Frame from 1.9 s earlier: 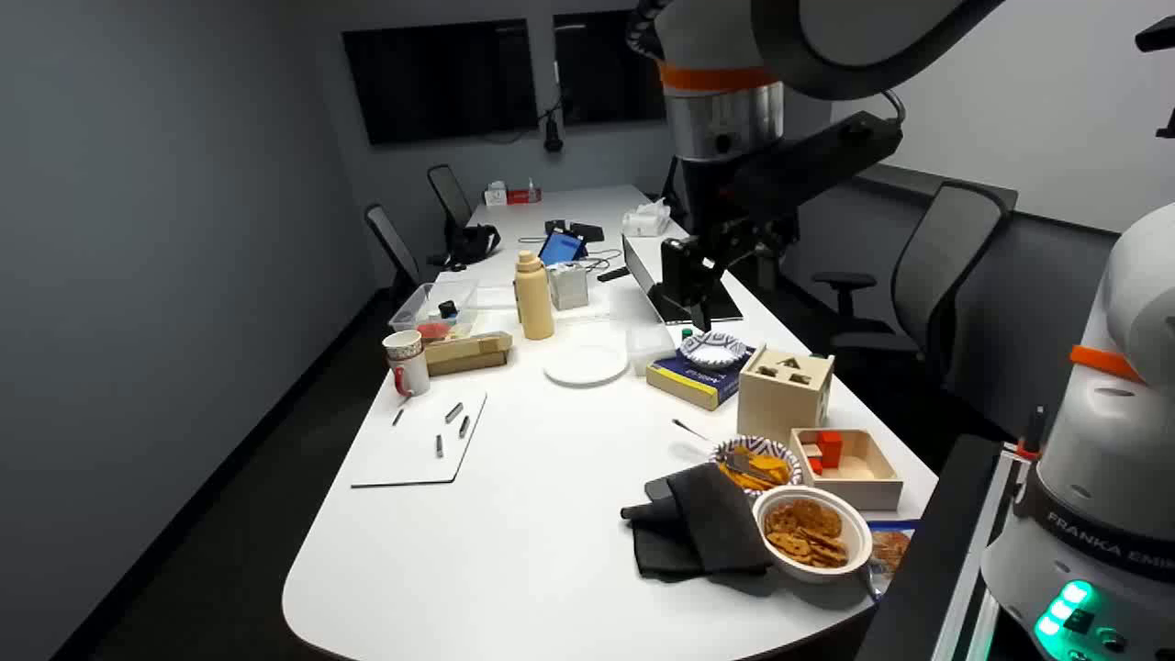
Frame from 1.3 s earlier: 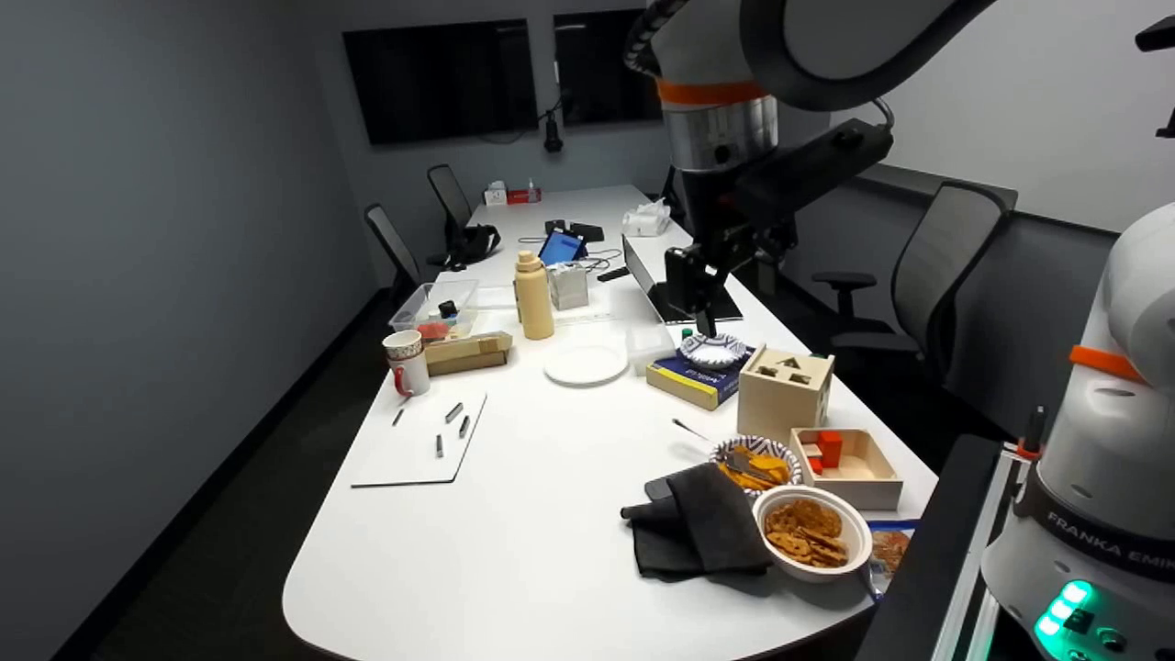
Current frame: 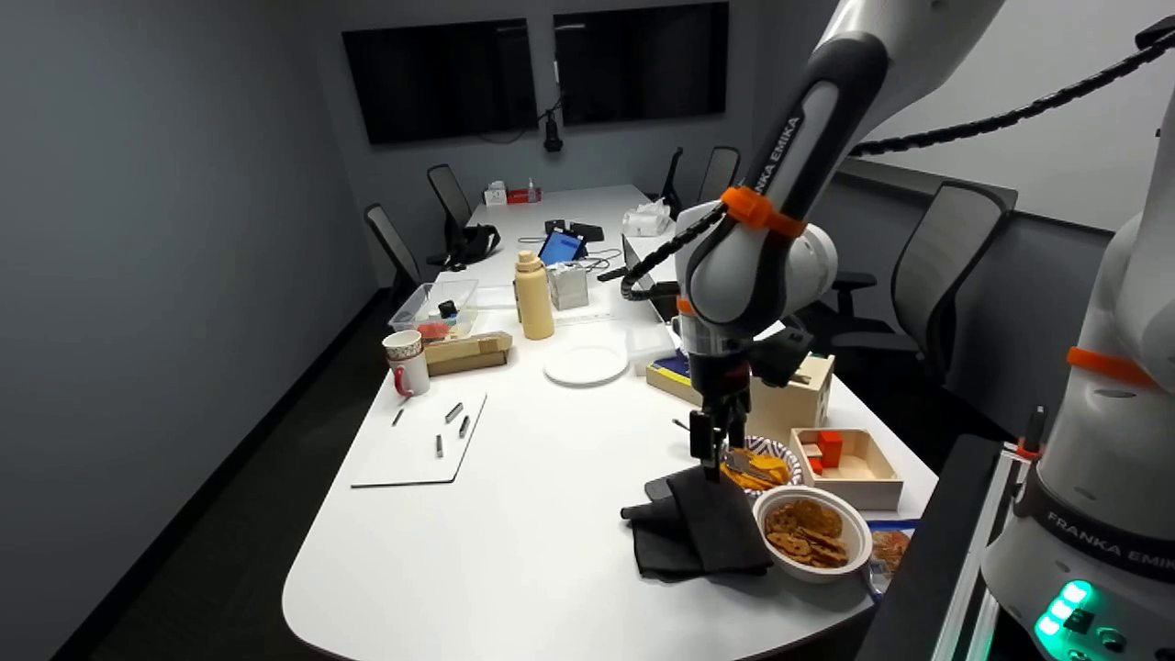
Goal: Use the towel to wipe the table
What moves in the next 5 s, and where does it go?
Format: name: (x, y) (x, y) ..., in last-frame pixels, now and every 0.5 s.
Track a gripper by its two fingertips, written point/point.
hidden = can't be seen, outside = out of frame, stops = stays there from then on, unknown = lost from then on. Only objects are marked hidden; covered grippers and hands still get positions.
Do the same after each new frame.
black towel: (698, 525) (698, 525) (698, 525) (698, 527) (674, 531) (620, 452) (623, 395) (628, 410) (624, 427) stops
gripper: (735, 447)/(714, 479) (725, 479)/(709, 509) (718, 500)/(706, 521) (711, 517)/(708, 522) (685, 513)/(684, 515) (631, 439)/(630, 440) (636, 368)/(634, 369) (633, 395)/(631, 396) (628, 424)/(626, 426) stops

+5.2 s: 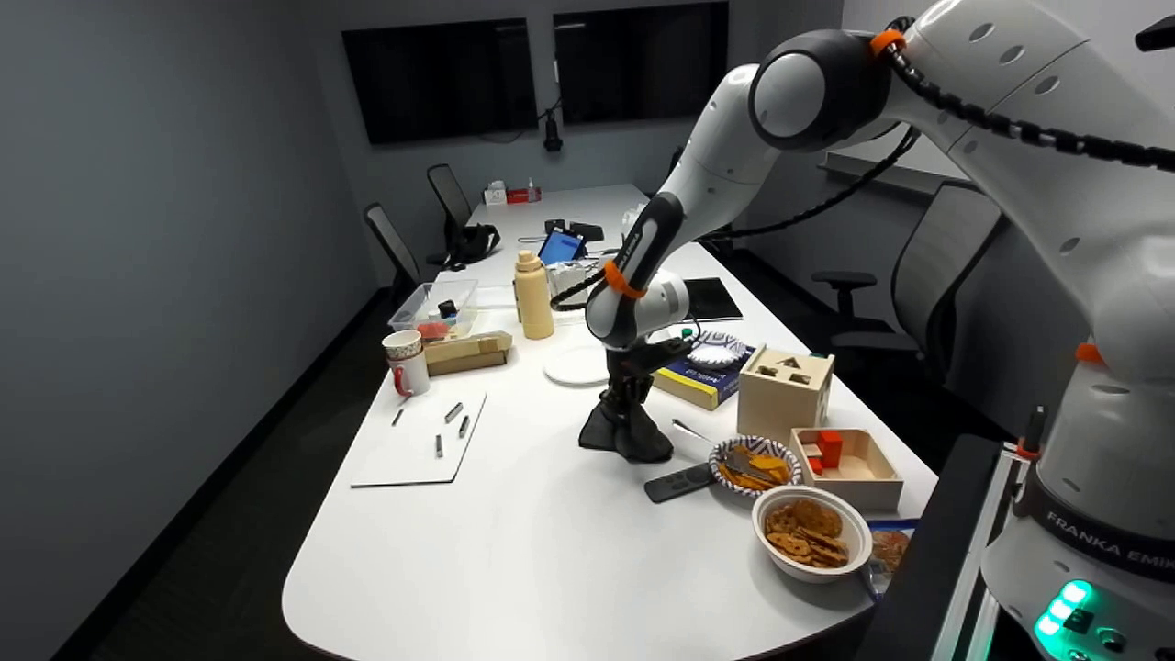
gripper: (631, 425)/(629, 426) (641, 412)/(639, 413) (656, 414)/(654, 415) (639, 429)/(636, 430) (619, 419)/(617, 420) (628, 412)/(626, 414) (639, 411)/(637, 412) (643, 416)/(640, 417) (634, 428)/(632, 429) (630, 430)/(628, 431) (647, 428)/(644, 430)

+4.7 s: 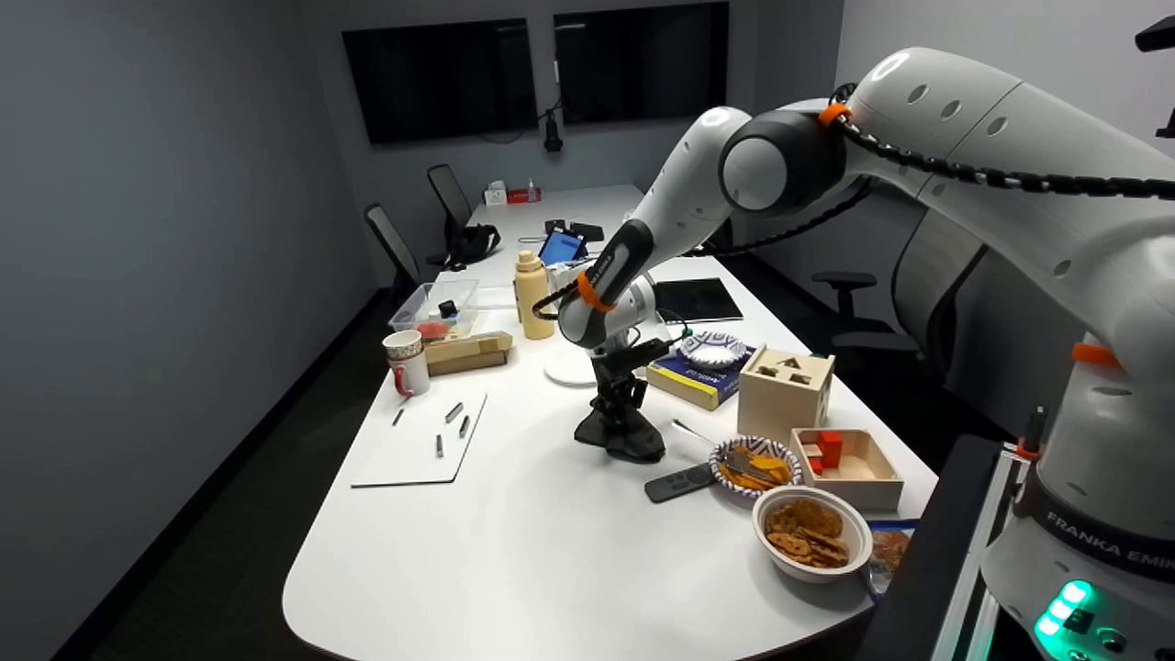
gripper: (632, 430)/(629, 431) (661, 428)/(659, 429) (669, 433)/(667, 434) (647, 442)/(645, 443) (634, 429)/(632, 430) (651, 420)/(649, 421) (651, 432)/(648, 432) (622, 423)/(619, 424) (643, 404)/(641, 405) (666, 421)/(663, 422) (639, 436)/(637, 437)

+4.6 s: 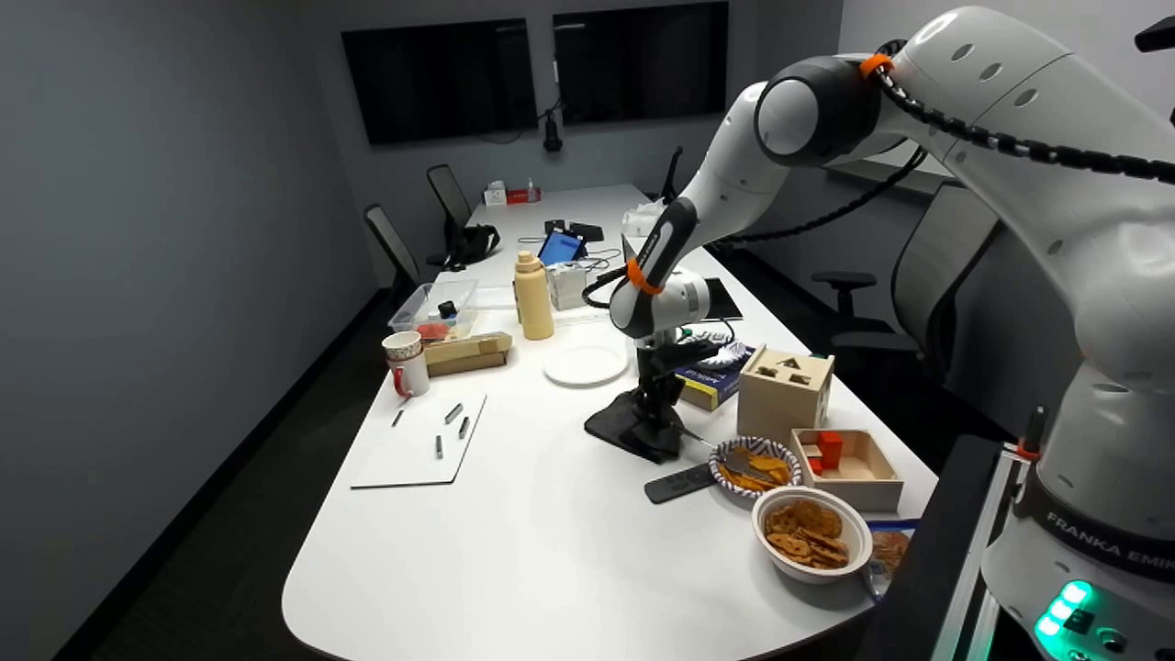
black towel: (635, 424) (630, 421) (624, 419) (611, 423) (589, 452) (607, 499) (638, 526) (662, 530) (685, 534) stops
gripper: (662, 426)/(660, 427) (633, 434)/(631, 435) (632, 414)/(630, 415) (643, 423)/(640, 424) (609, 444)/(607, 445) (621, 485)/(619, 487) (671, 505)/(669, 507) (693, 510)/(691, 512) (705, 515)/(701, 519) (715, 506)/(693, 525) (721, 501)/(688, 529)

